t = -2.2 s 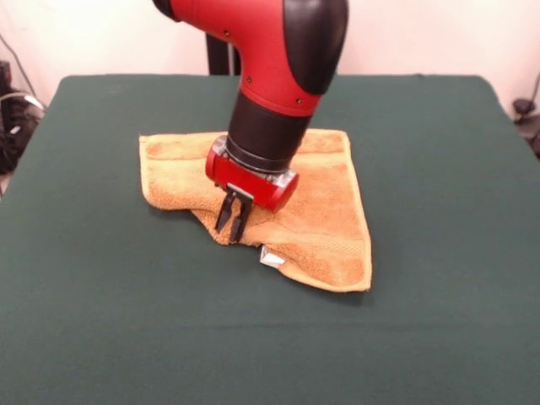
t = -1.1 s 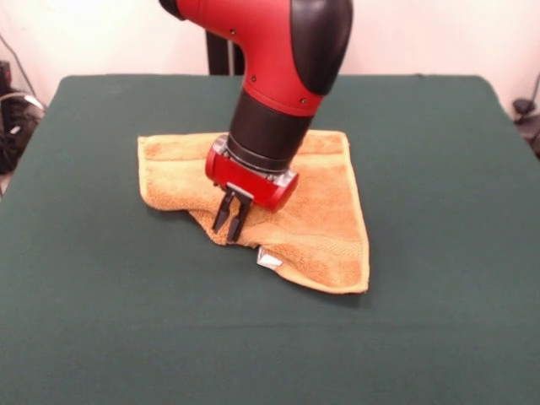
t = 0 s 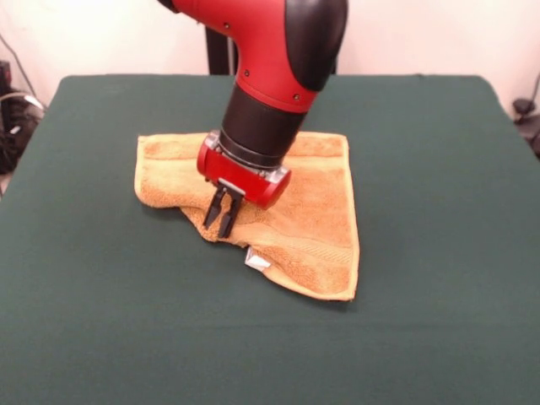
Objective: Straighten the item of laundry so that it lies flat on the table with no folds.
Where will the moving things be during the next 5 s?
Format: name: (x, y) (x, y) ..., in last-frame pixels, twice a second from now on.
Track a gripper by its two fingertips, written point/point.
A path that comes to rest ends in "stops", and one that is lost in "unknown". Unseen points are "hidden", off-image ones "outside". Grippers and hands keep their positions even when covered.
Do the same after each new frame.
orange towel: (260, 200) (260, 200) (261, 198) (256, 199) (255, 200) (246, 208) (236, 213) (231, 213) (228, 212) (218, 213) (215, 213)
gripper: (215, 236)/(215, 236) (217, 232)/(217, 232) (218, 224)/(218, 224) (211, 214)/(211, 214) (209, 214)/(209, 214) (191, 220)/(190, 220) (181, 231)/(180, 230) (171, 230)/(171, 230) (167, 226)/(167, 226) (155, 221)/(154, 221) (151, 220)/(151, 220)

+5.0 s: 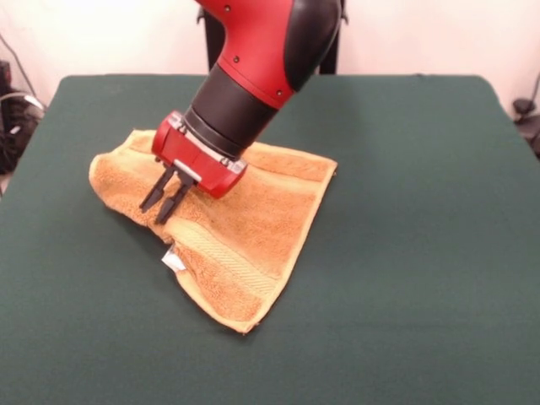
orange towel: (214, 213) (208, 213) (202, 213) (188, 214) (182, 214) (180, 215) (179, 219) (179, 223) (177, 225) (168, 233) (162, 239)
gripper: (151, 220)/(151, 220) (146, 217)/(145, 217) (140, 214)/(139, 214) (126, 208)/(126, 208) (116, 204)/(116, 204) (116, 205)/(116, 204) (116, 209)/(116, 209) (118, 212)/(117, 212) (116, 213)/(115, 213) (106, 211)/(105, 211) (114, 217)/(83, 191)

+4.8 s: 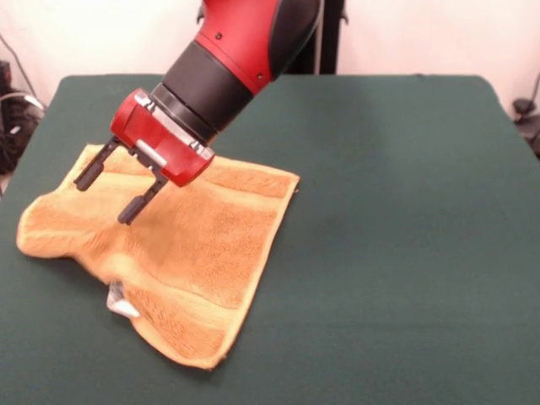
gripper: (111, 216)/(91, 200) (113, 215)/(81, 189) (118, 220)/(85, 193) (107, 225)/(76, 201) (124, 219)/(96, 196) (143, 218)/(114, 196) (145, 216)/(114, 194) (153, 216)/(123, 194) (160, 216)/(132, 195) (168, 219)/(139, 198) (191, 223)/(162, 204)

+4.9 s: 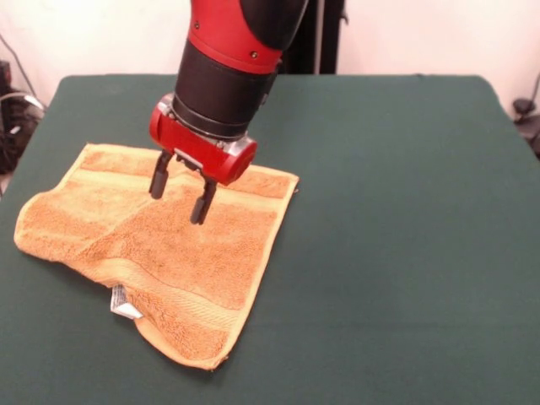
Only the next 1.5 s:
gripper: (189, 223)/(160, 203) (200, 228)/(172, 210) (190, 230)/(162, 211) (201, 233)/(172, 215)

